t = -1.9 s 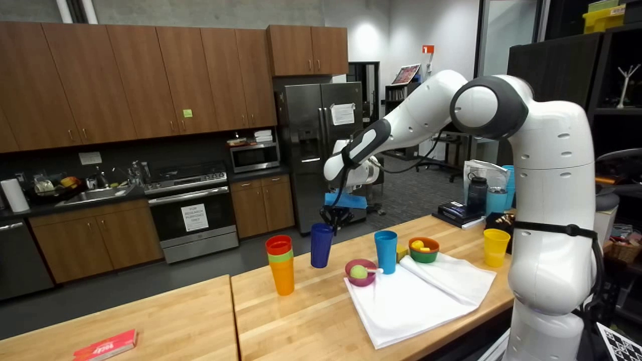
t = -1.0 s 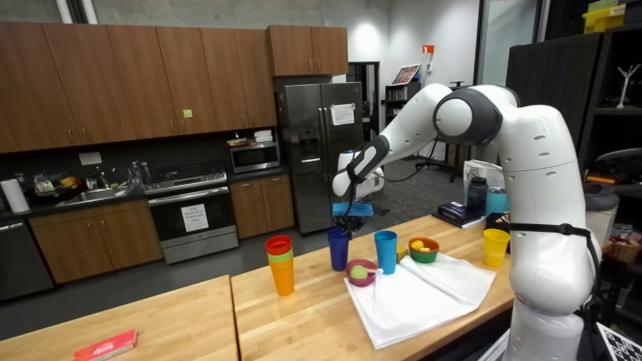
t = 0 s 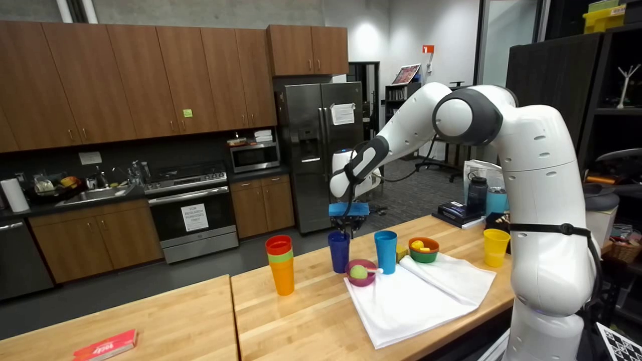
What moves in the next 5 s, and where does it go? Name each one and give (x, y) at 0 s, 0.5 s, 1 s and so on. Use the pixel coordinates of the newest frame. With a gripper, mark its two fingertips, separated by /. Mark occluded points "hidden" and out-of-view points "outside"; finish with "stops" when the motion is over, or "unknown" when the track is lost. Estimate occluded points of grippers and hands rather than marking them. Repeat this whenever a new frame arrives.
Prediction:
gripper: (352, 238)/(346, 238) (353, 238)/(346, 238) (350, 233)/(334, 234) (340, 214)/(317, 220) (337, 214)/(314, 219) (337, 214)/(314, 220) (337, 214)/(314, 220) (337, 215)/(314, 220) (322, 217)/(298, 223) (301, 222)/(277, 224) (306, 236)/(282, 241)

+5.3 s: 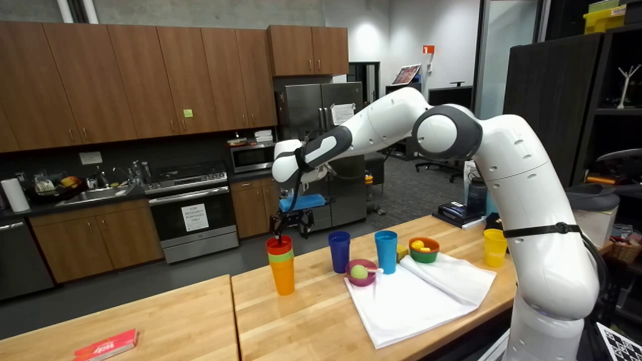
gripper: (305, 238)/(282, 244) (306, 234)/(283, 240) (303, 236)/(281, 242) (300, 241)/(282, 246) (294, 244)/(290, 246) (292, 245)/(290, 246) (298, 245)/(290, 249) (299, 242)/(281, 251) (299, 240)/(278, 251) stops

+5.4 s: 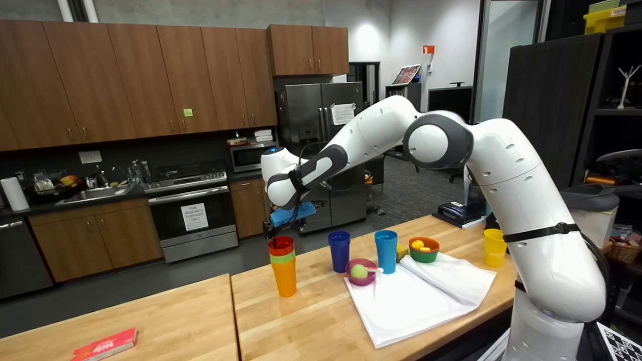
red cup: (284, 261) (283, 260) (282, 258) (283, 257) (282, 256) (284, 256) (286, 256) (286, 249) (286, 227) (285, 197) (301, 214)
gripper: (299, 236)/(276, 244) (301, 237)/(285, 242) (295, 241)/(292, 242) (292, 241)/(291, 241) (290, 235)/(288, 235) (287, 226)/(286, 227) (295, 241)/(294, 241) (298, 235)/(296, 236) (295, 213)/(293, 214) (297, 181)/(295, 181) (313, 195)/(312, 196)

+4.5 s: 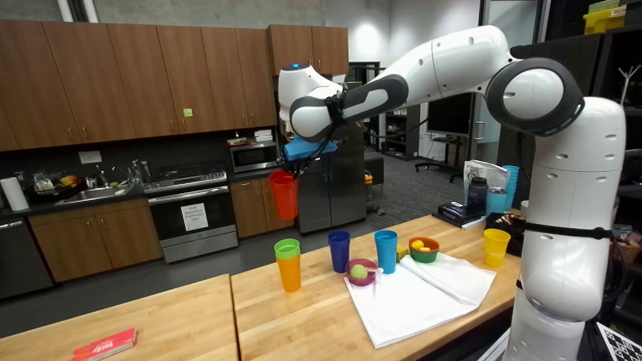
red cup: (285, 195) (302, 216) (317, 237) (320, 257) (317, 268) stops
gripper: (297, 180)/(296, 180) (314, 198)/(313, 198) (330, 227)/(329, 227) (333, 248)/(332, 248) (331, 261)/(324, 262) (331, 262)/(323, 262) (333, 259)/(313, 260) (327, 256)/(301, 258) stops

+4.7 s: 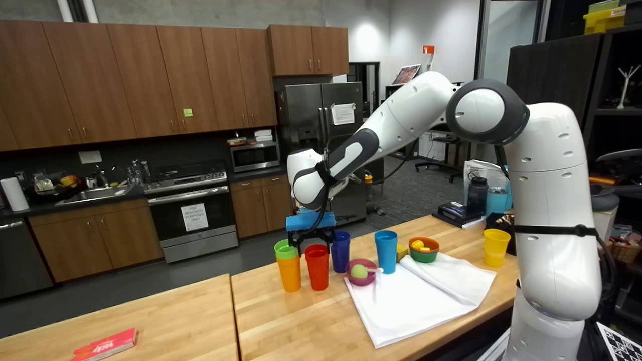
green cup: (289, 263) (289, 263) (289, 263) (289, 263) (289, 263) (289, 263) (289, 263) (289, 263) (291, 264) (290, 262) (283, 237)
gripper: (328, 253)/(302, 255) (328, 253)/(302, 255) (327, 254)/(301, 256) (314, 256)/(291, 252) (302, 249)/(286, 239) (300, 254)/(288, 242) (301, 257)/(290, 245) (298, 257)/(293, 251) (295, 255)/(294, 254) (294, 253)/(294, 253) (289, 239)/(289, 238)

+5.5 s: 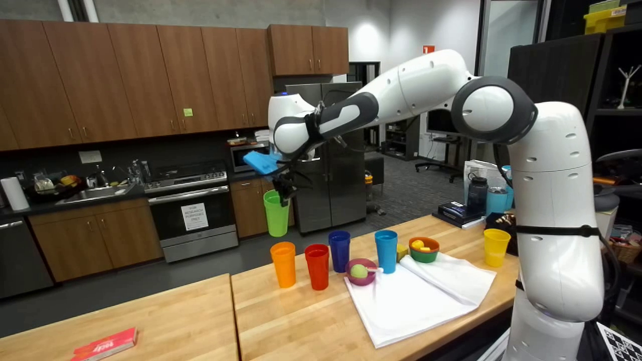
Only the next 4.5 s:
green cup: (277, 213) (290, 189) (315, 180) (345, 180) (380, 174) (418, 166) (437, 181) (450, 201) (461, 219) (467, 228)
gripper: (285, 206)/(284, 205) (295, 178)/(294, 177) (320, 173)/(319, 172) (347, 178)/(346, 178) (382, 173)/(382, 173) (427, 159)/(426, 159) (442, 178)/(442, 177) (456, 195)/(456, 194) (465, 215)/(465, 215) (472, 223)/(472, 223)

